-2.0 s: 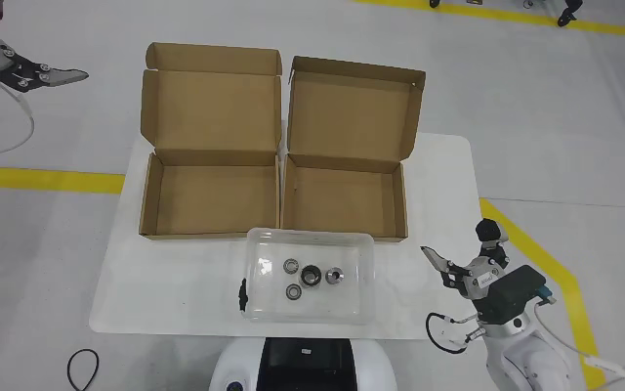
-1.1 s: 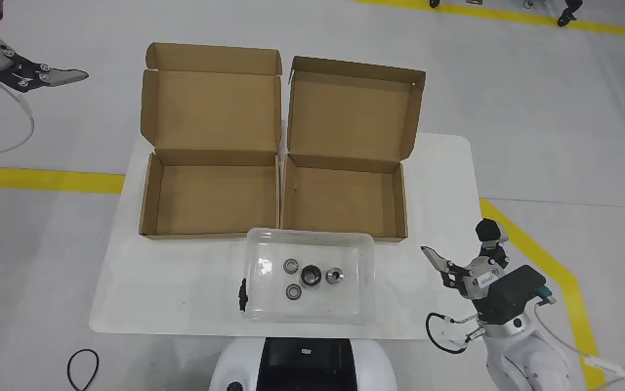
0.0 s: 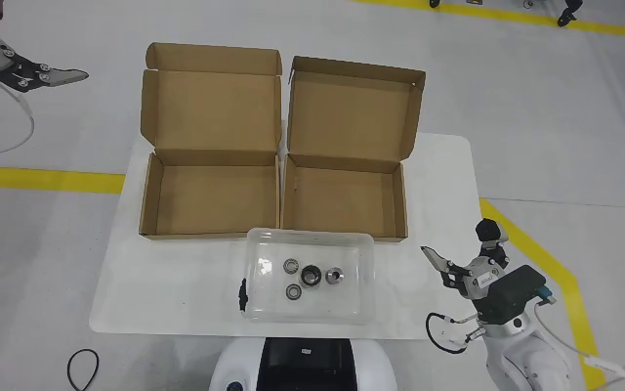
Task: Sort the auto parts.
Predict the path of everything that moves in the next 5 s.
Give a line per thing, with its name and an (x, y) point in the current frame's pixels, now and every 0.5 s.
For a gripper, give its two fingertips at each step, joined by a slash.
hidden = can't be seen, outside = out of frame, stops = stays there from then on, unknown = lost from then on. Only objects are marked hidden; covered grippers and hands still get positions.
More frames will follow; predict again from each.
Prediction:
robot's right gripper: (420, 253)/(485, 218) (398, 251)/(453, 213) (338, 280)/(366, 223) (323, 293)/(341, 229) (322, 294)/(339, 231) (314, 305)/(320, 241) (315, 298)/(317, 256) (313, 301)/(312, 266) (314, 308)/(310, 259) (308, 304)/(304, 261) (305, 295)/(304, 271)

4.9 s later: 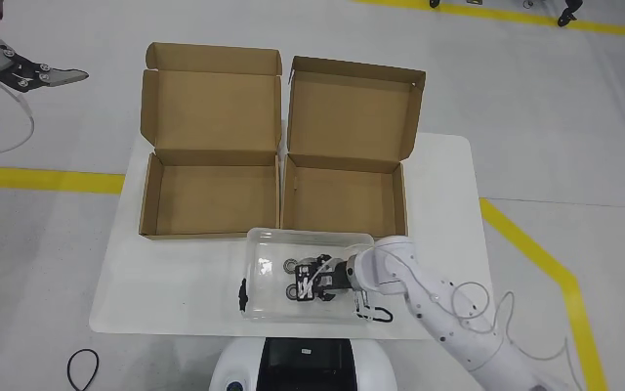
large dark metal cylinder: hidden (307, 269) (303, 261) (302, 242) (309, 226) (317, 221) (321, 218) (319, 208) (315, 204) (310, 207) (311, 198)
robot's right gripper: (306, 297)/(304, 270) (302, 290)/(302, 266) (298, 280)/(300, 255) (292, 260)/(296, 232) (303, 244)/(310, 213) (307, 247)/(316, 213) (312, 244)/(322, 209) (306, 233)/(316, 195) (307, 230)/(316, 192) (298, 225)/(306, 197) (296, 212)/(305, 189)

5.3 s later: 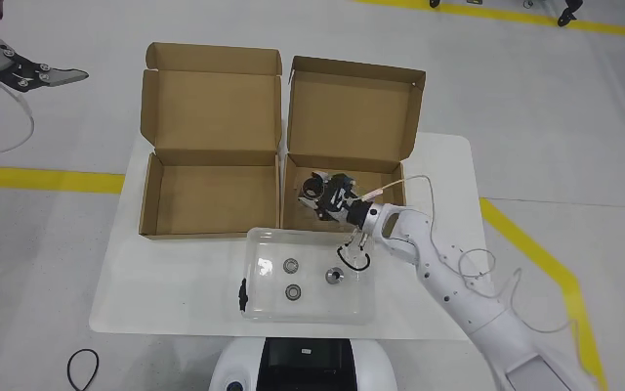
robot's right gripper: (298, 201)/(308, 181) (296, 196)/(307, 179) (296, 201)/(311, 182) (289, 217)/(317, 171) (293, 242)/(316, 182) (314, 281)/(329, 215) (326, 290)/(344, 223) (325, 292)/(343, 224) (330, 317)/(337, 249) (334, 306)/(343, 256) (331, 307)/(339, 255)

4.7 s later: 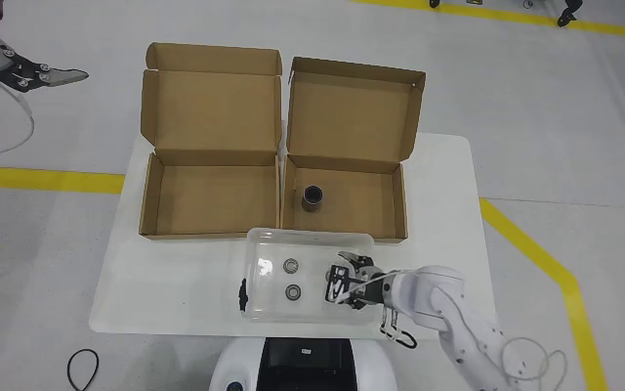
small silver metal cylinder: (334, 276) hidden hidden hidden (312, 259) (313, 231) (312, 200) (310, 171) (321, 153) (329, 154) (334, 171)
robot's right gripper: (334, 307)/(344, 254) (331, 305)/(338, 256) (330, 300)/(336, 259) (327, 282)/(329, 271) (312, 274)/(314, 262) (304, 243)/(307, 230) (297, 214)/(301, 197) (299, 188)/(304, 167) (310, 167)/(317, 143) (314, 172)/(321, 150) (320, 184)/(327, 168)

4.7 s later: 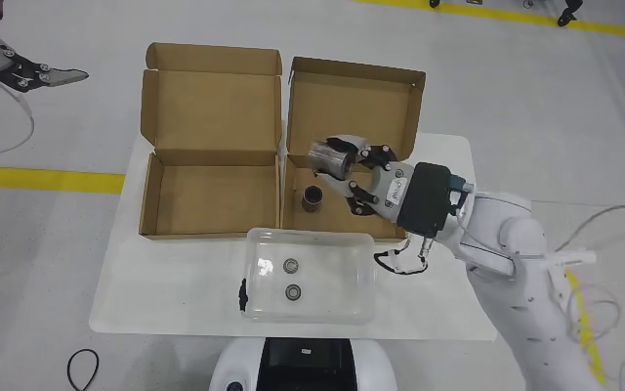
small silver metal cylinder: (330, 160) (337, 178) (343, 195) (343, 200) (341, 201) (340, 202) (340, 202) (340, 202) hidden hidden (340, 202)
robot's right gripper: (317, 175)/(323, 156) (325, 188)/(332, 175) (336, 205)/(341, 196) (334, 201)/(339, 192) (331, 204)/(337, 197) (331, 206)/(336, 198) (329, 209)/(340, 194) (325, 202)/(338, 183) (297, 231)/(308, 200) (284, 277)/(291, 243) (283, 284)/(290, 254)

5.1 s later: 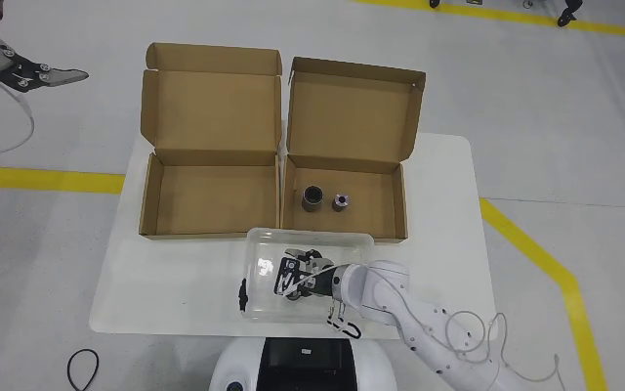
robot's left gripper: outside/(91, 84) outside/(91, 84) outside/(91, 84) outside/(91, 84) outside/(91, 84) outside/(89, 81) outside/(96, 90) outside/(86, 80) outside/(80, 73) stops
robot's right gripper: (283, 285)/(290, 255) (283, 285)/(290, 255) (283, 285)/(290, 255) (283, 285)/(290, 255) (283, 285)/(290, 255) (279, 293)/(289, 249) (283, 299)/(295, 243) (283, 296)/(292, 250) (282, 290)/(290, 252) (284, 282)/(289, 257) (284, 268)/(285, 261)

